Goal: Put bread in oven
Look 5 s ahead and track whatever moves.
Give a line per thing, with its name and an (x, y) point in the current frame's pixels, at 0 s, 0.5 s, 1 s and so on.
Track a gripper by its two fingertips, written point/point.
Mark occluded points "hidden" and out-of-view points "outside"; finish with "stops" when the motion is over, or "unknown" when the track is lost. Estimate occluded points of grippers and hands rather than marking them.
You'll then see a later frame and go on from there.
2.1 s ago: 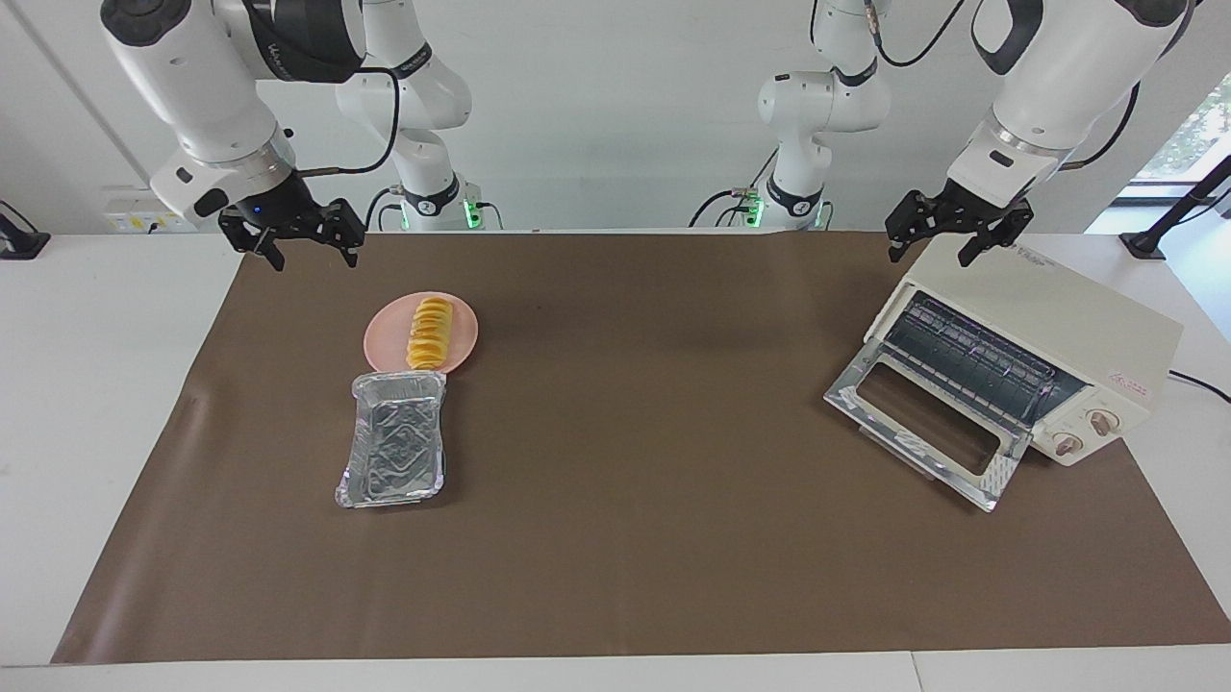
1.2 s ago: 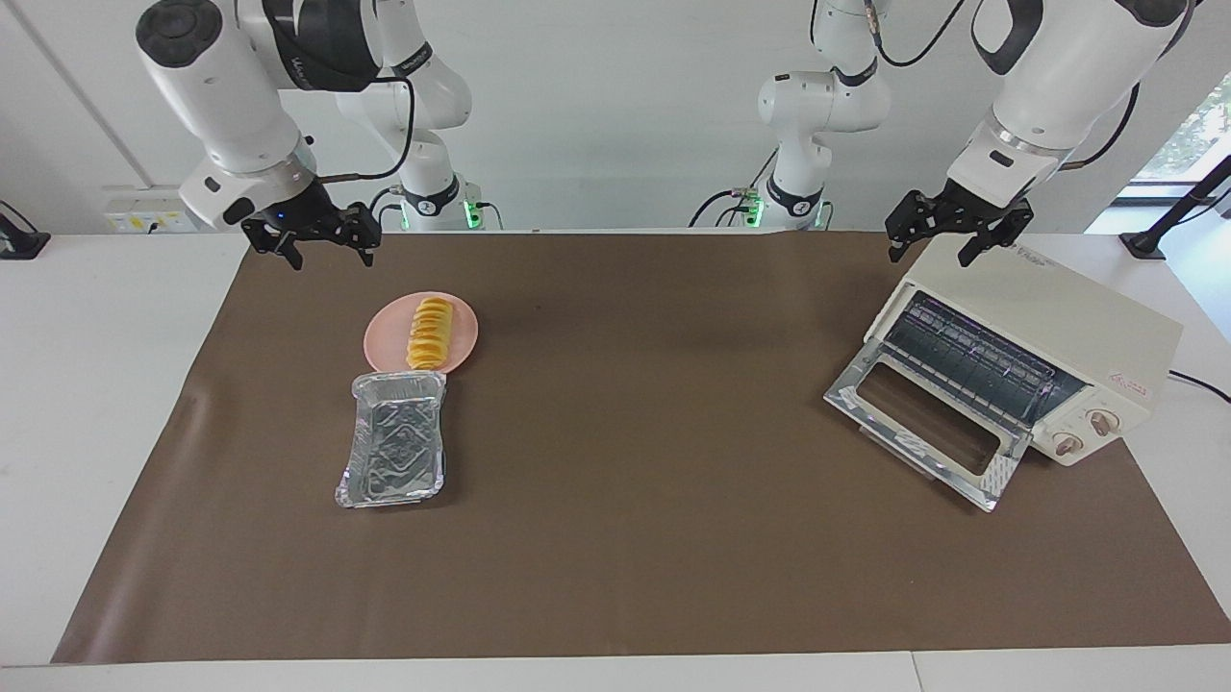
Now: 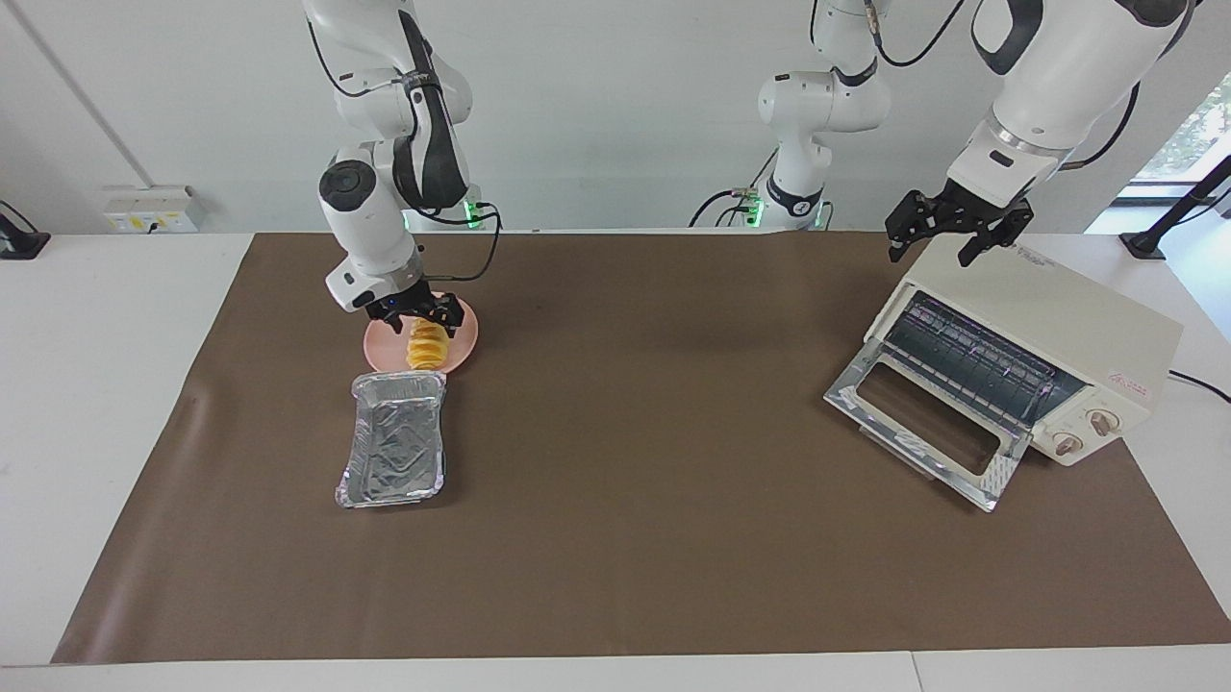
yellow ridged bread loaf: (429, 333) (429, 333) (429, 333) (426, 320) (409, 327) (375, 373) (382, 411) (401, 427) stops
robot's right gripper: (401, 331)/(450, 335) (405, 333)/(452, 337) (414, 335)/(447, 338) (428, 331)/(435, 331) (405, 304)/(411, 304) (365, 361)/(371, 361) (379, 412)/(385, 412) (396, 430)/(406, 430) (398, 431)/(419, 430) (365, 431)/(420, 430) (316, 425)/(368, 429)

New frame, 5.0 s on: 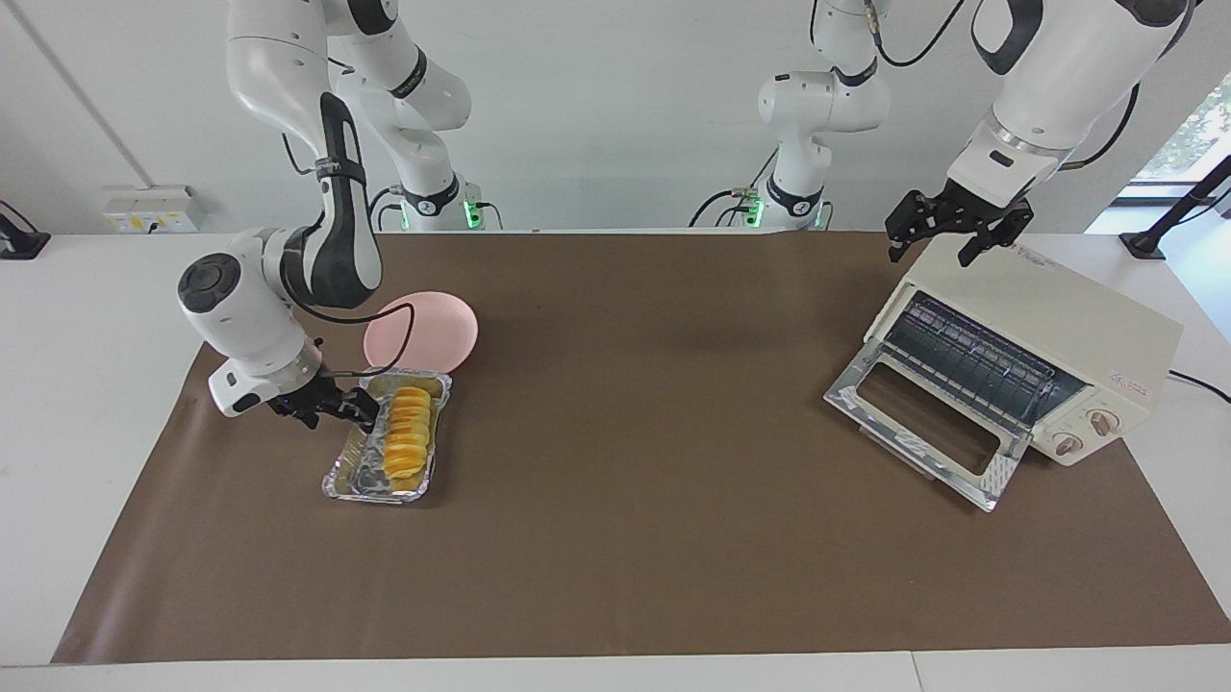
yellow ridged bread loaf: (406, 434) (406, 434) (407, 437) (436, 441) (540, 438) (638, 439) (646, 441) stops
aluminium foil tray: (389, 436) (389, 436) (390, 439) (420, 442) (531, 442) (633, 441) (641, 441) stops
robot's right gripper: (316, 425)/(368, 429) (323, 418)/(372, 422) (342, 422)/(351, 422) (373, 433)/(374, 433) (493, 430)/(495, 430) (591, 432)/(592, 432) (604, 428)/(608, 428) (570, 422)/(610, 422) (427, 373)/(493, 371) (336, 307)/(403, 305) (297, 299)/(364, 301)

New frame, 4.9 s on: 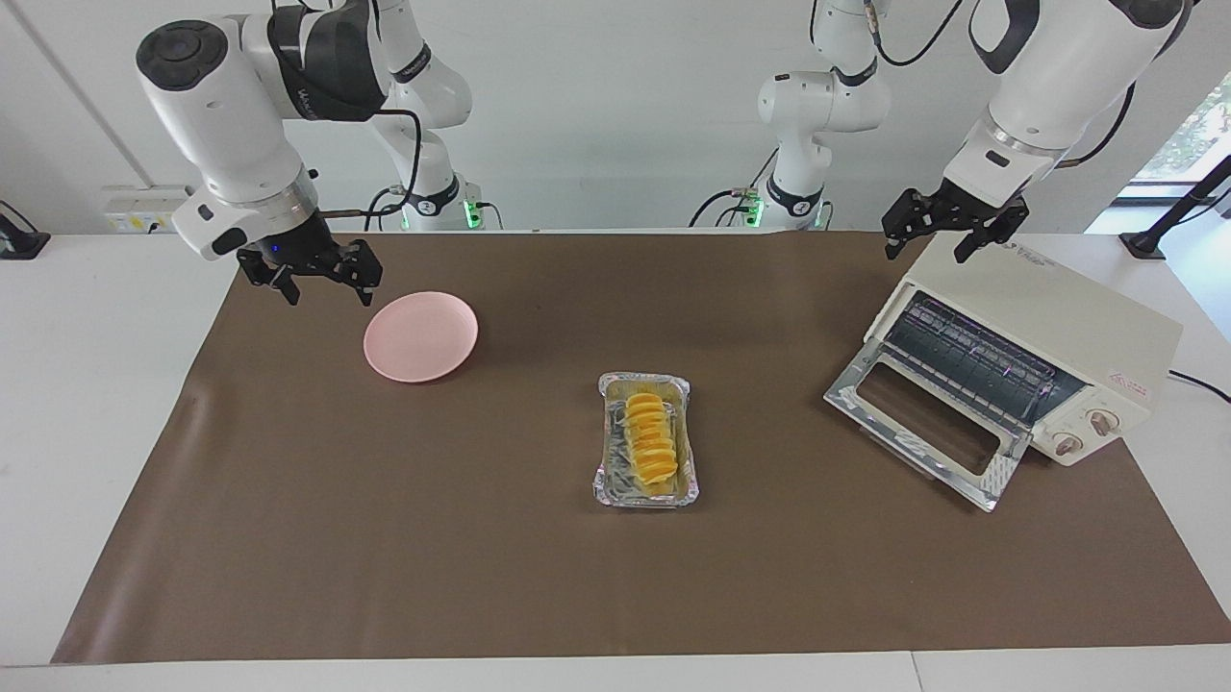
yellow ridged bread loaf: (650, 440) (650, 440) (650, 440) (650, 440) (650, 440) (650, 440) (650, 440) (650, 440) (651, 439) (659, 436) (703, 434)
aluminium foil tray: (646, 440) (646, 440) (646, 440) (646, 440) (646, 440) (646, 440) (646, 440) (646, 440) (648, 439) (660, 436) (707, 434)
robot's left gripper: (895, 254)/(959, 256) (804, 307)/(869, 307) (673, 364)/(735, 357) (580, 409)/(634, 397) (567, 422)/(620, 411) (567, 422)/(616, 412) (574, 423)/(610, 416) (584, 423)/(613, 417) (593, 421)/(612, 417) (604, 422)/(605, 421) (653, 421)/(654, 421)

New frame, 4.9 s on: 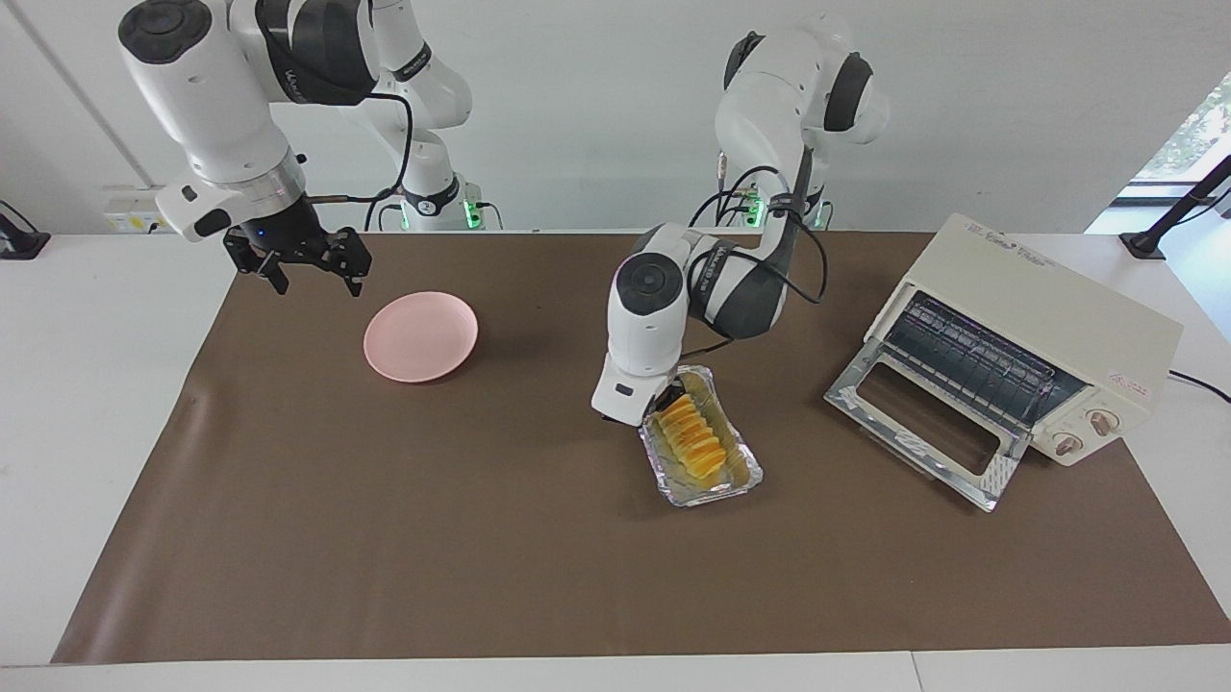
yellow ridged bread loaf: (689, 436) (808, 417) (886, 403) (934, 394) (957, 384) (968, 369) (971, 362) stops
aluminium foil tray: (692, 436) (815, 421) (899, 403) (948, 392) (970, 383) (979, 371) (979, 365) stops
robot's left gripper: (641, 423)/(642, 422) (758, 419)/(759, 418) (852, 419)/(853, 418) (909, 413)/(909, 412) (936, 404)/(937, 403) (938, 384)/(939, 384) (943, 372)/(943, 371) (940, 372)/(941, 372) (934, 377)/(944, 364) (915, 394)/(950, 354) (911, 387)/(954, 352)

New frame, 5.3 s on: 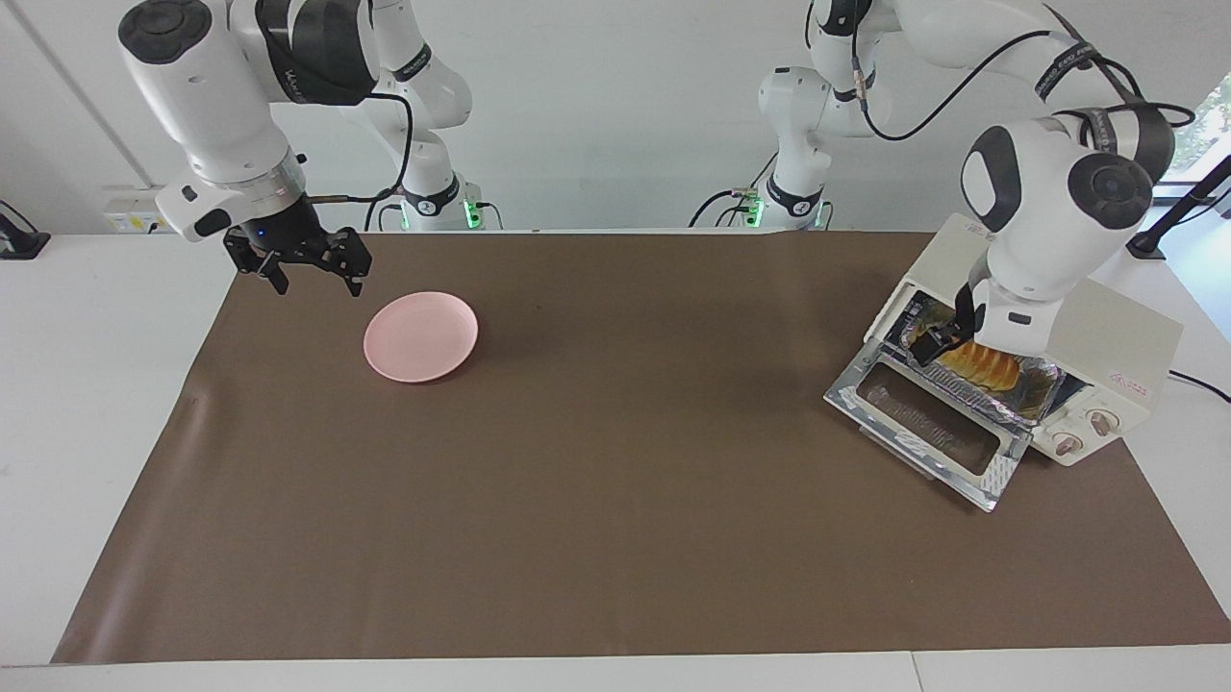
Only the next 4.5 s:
robot's left gripper: (926, 359)/(977, 333) (947, 294)/(1005, 279) (934, 260)/(994, 253) (924, 252)/(986, 250) (930, 258)/(992, 257) (933, 256)/(995, 255) (932, 258)/(994, 258) stops

